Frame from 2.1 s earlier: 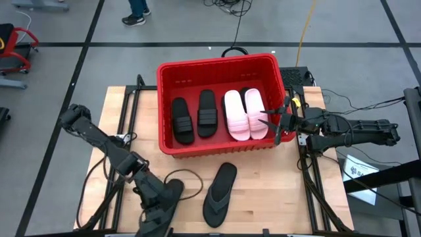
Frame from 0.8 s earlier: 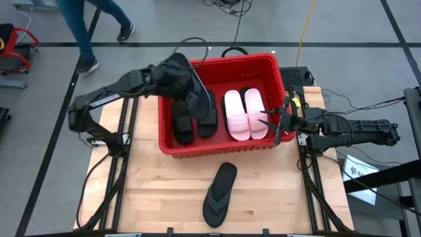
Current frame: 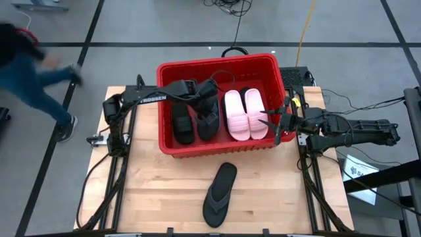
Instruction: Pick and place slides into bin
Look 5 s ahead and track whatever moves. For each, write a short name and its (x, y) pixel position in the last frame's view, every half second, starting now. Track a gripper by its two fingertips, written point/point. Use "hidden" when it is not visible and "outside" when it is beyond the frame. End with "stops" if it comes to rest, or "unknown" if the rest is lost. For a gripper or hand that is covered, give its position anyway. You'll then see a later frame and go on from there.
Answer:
robot's left gripper: (211, 115)/(211, 115) (211, 116)/(211, 116) (209, 118)/(209, 118) (209, 117)/(210, 117) (208, 116)/(211, 119) (212, 111)/(215, 114) (200, 108)/(203, 112) (188, 102)/(191, 106) (185, 105)/(188, 108) (193, 102)/(195, 105) (192, 95)/(195, 99)

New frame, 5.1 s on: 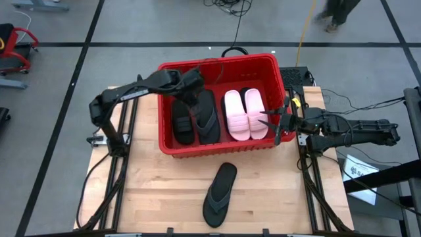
robot's left gripper: (193, 98)/(196, 102) (203, 141)/(203, 147) (214, 173)/(214, 179) (214, 194)/(215, 200) (223, 195)/(223, 201) (222, 196)/(222, 202) (222, 198)/(223, 203) (222, 199)/(223, 204) (223, 201)/(223, 206) (224, 207)/(224, 207) (220, 210)/(220, 210)
robot's right gripper: (258, 119)/(260, 113) (258, 123)/(259, 117) (259, 134)/(259, 127) stops

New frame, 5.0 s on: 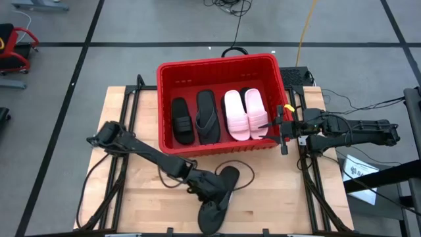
black flip-flop: (218, 200) (209, 167) (194, 122) (188, 115) (185, 115) (183, 118) (182, 121) stops
robot's left gripper: (220, 210)/(220, 210) (213, 188)/(213, 188) (202, 131)/(202, 131) (190, 112)/(190, 112) (189, 123)/(189, 123) (189, 128)/(189, 128) (188, 131)/(188, 131) (188, 131)/(188, 131) (187, 129)/(190, 132) (186, 128)/(189, 131) (180, 115)/(181, 116)

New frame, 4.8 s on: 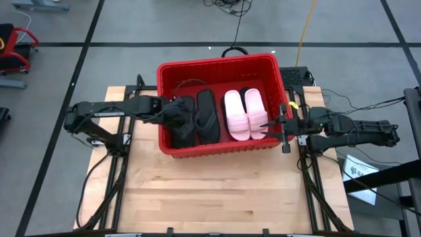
robot's left gripper: (182, 118)/(185, 121) (174, 116)/(174, 116) (165, 130)/(165, 131) (158, 133)/(158, 133) (152, 138)/(152, 138) (153, 145)/(153, 145) (151, 157)/(151, 157) (150, 165)/(150, 165) (148, 173)/(147, 173) stops
robot's right gripper: (261, 132)/(261, 127) (280, 143)/(280, 143) (293, 160)/(293, 160) (297, 168)/(297, 168) (303, 174)/(303, 174) (300, 175)/(300, 175) (303, 179)/(303, 179) (303, 183)/(303, 183) stops

